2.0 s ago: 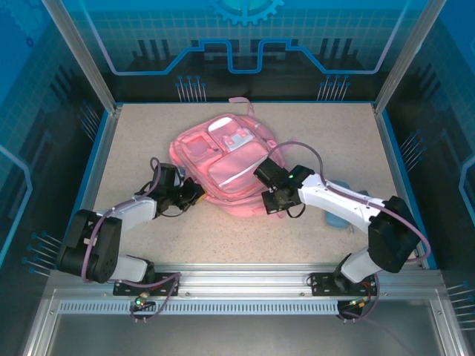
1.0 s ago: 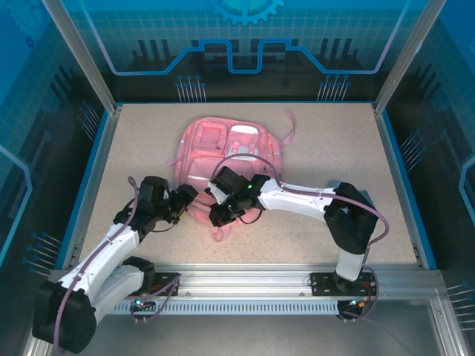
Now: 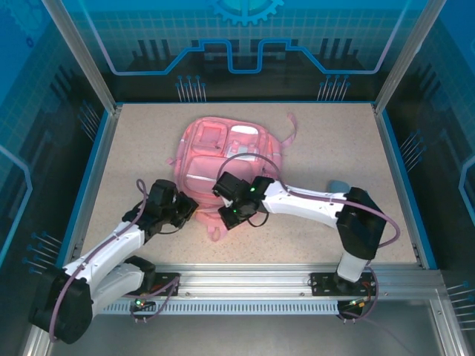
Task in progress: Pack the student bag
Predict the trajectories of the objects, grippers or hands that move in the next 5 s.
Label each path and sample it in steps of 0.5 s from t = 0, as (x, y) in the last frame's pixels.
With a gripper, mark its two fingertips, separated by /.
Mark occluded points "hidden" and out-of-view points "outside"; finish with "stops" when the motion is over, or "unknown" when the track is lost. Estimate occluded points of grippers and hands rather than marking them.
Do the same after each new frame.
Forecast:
robot's left gripper: (196, 206)/(196, 206) (193, 205)/(194, 205) (191, 208)/(191, 207) (186, 209)/(197, 199) (208, 187)/(227, 187) (236, 182)/(251, 190) (239, 185)/(244, 188) (236, 176)/(237, 177) stops
robot's right gripper: (229, 220)/(229, 220) (263, 203)/(264, 202) (277, 187)/(277, 187) (277, 176)/(288, 176) (281, 176)/(305, 178) (294, 180)/(318, 186) (293, 183)/(316, 190) (282, 174)/(300, 180) (258, 161)/(268, 164) (253, 165)/(259, 167) (258, 166)/(261, 166)

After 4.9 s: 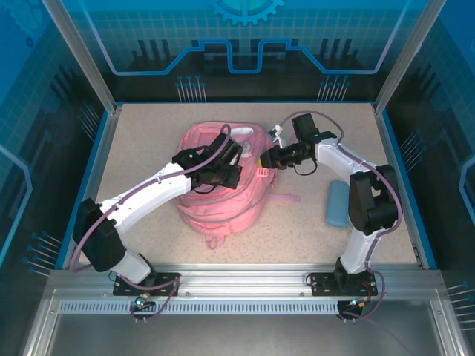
robot's left gripper: (232, 175)/(233, 176) (233, 177)/(234, 177) (233, 177)/(234, 177) (231, 177)/(232, 178) (229, 179)/(231, 179) (230, 179)/(231, 179) (231, 179)/(232, 179) (229, 179)/(230, 179) (216, 178)/(217, 179) stops
robot's right gripper: (257, 165)/(260, 166) (259, 166)/(262, 166) (261, 167)/(262, 167) (257, 169)/(264, 167) (254, 170)/(258, 169) (258, 169)/(259, 169) (264, 164)/(264, 164) (258, 167)/(264, 164) (253, 169)/(259, 165) (249, 174)/(255, 168) (251, 180)/(257, 174)

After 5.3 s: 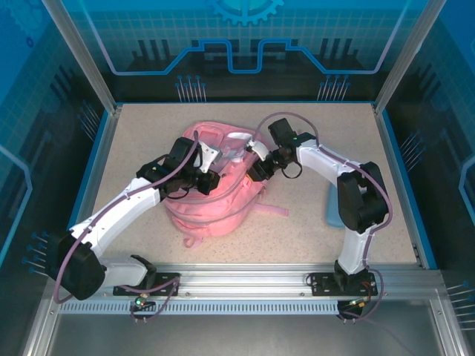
pink backpack: (216, 179) (219, 177) (221, 176) (224, 174) (233, 169) (241, 163) stops
robot's left gripper: (216, 179)/(217, 179) (218, 178)/(219, 178) (221, 176)/(222, 177) (227, 177)/(227, 177) (232, 171)/(237, 172) (223, 168)/(239, 175) (238, 166)/(246, 174) (242, 165)/(242, 166) (245, 164)/(245, 164) (250, 161)/(251, 162) (247, 168)/(247, 168)
robot's right gripper: (248, 177)/(251, 174) (254, 173)/(255, 172) (259, 172)/(260, 171) (257, 175)/(258, 175) (250, 193)/(250, 192) (280, 160)/(280, 160) (277, 157)/(277, 157) (277, 162)/(277, 162) (253, 184)/(253, 183) (255, 184)/(261, 185) (268, 159)/(278, 165)

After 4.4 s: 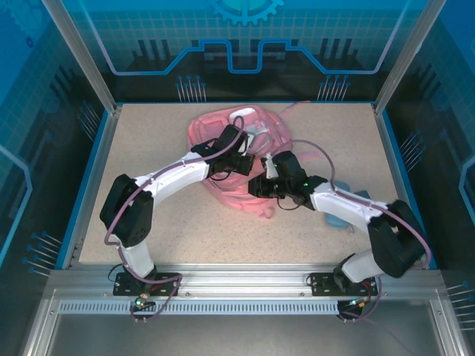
pink backpack: (240, 158) (240, 160) (239, 161) (239, 163) (238, 163) (238, 163) (240, 165) (244, 167) (247, 169) (253, 169) (255, 170)
robot's left gripper: (249, 163)/(249, 163) (247, 165)/(247, 166) (246, 170)/(247, 170) (227, 172)/(239, 173) (238, 191)/(246, 189) (241, 191)/(246, 189) (243, 189)/(243, 189) (221, 195)/(221, 195) (206, 187)/(206, 187) (207, 178)/(208, 178) (214, 178)/(214, 178)
robot's right gripper: (248, 187)/(251, 188) (272, 163)/(282, 169) (262, 161)/(270, 167) (258, 160)/(259, 161) (255, 159)/(256, 161) (255, 159)/(256, 160) (255, 160)/(256, 161) (267, 162)/(268, 163) (269, 163)/(271, 164) (274, 167)/(275, 167) (271, 168)/(281, 176)

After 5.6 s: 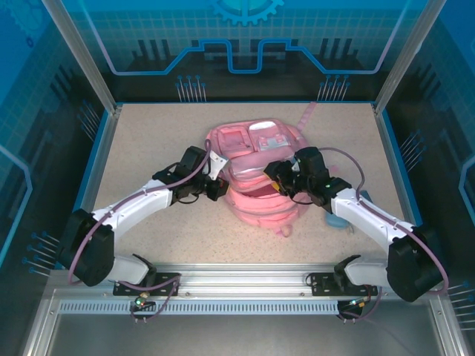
pink backpack: (259, 171) (259, 171) (253, 170) (239, 166) (232, 165) (232, 165) (232, 165) (232, 165) (232, 165) (232, 165) (235, 167)
light blue pencil case: (338, 204) (338, 204) (338, 204) (338, 204) (338, 204) (335, 202) (330, 198) (325, 195) (314, 190) (309, 189) (296, 185)
robot's left gripper: (228, 187)/(228, 187) (220, 184)/(220, 184) (213, 174)/(213, 174) (181, 165)/(194, 165) (164, 161)/(190, 156) (163, 164)/(189, 158) (165, 165)/(191, 159) (177, 167)/(202, 165) (227, 174)/(244, 186) (234, 173)/(245, 185) (239, 177)/(240, 177)
robot's right gripper: (264, 172)/(270, 180) (267, 174)/(268, 176) (264, 176)/(266, 177) (233, 173)/(244, 180) (291, 168)/(317, 173) (324, 195)/(350, 204) (321, 204)/(343, 211) (319, 199)/(334, 205) (304, 190)/(318, 195) (300, 191)/(314, 196) (299, 188)/(313, 193)

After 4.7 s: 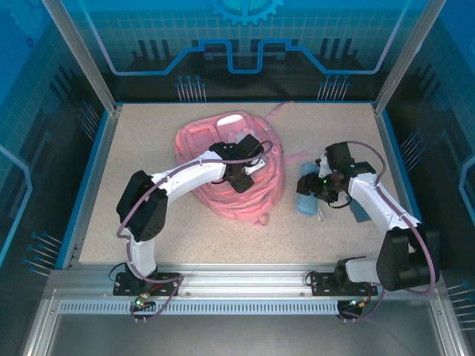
pink backpack: (232, 165) (237, 168) (243, 172) (245, 174) (247, 175) (249, 177) (231, 178) (225, 177) (225, 177) (240, 171) (258, 171)
light blue pencil case: (308, 189) (288, 182) (268, 175) hidden hidden hidden hidden hidden hidden hidden hidden
robot's left gripper: (235, 175)/(243, 185) (238, 163)/(238, 163) (241, 144)/(242, 144) (247, 140)/(247, 140) (246, 139)/(247, 139) (249, 153)/(265, 159) (198, 171)/(221, 170) (184, 171)/(208, 168) (176, 172)/(200, 166) (181, 173)/(202, 168) (211, 188)/(222, 190)
robot's right gripper: (299, 191)/(314, 196) (297, 183)/(311, 187) (263, 175)/(275, 180) (240, 167)/(254, 175) (251, 164)/(266, 174) (287, 175)/(304, 186) (278, 169)/(300, 176) (236, 178)/(256, 181) (243, 179)/(248, 182) (279, 161)/(282, 162) (297, 157)/(299, 158)

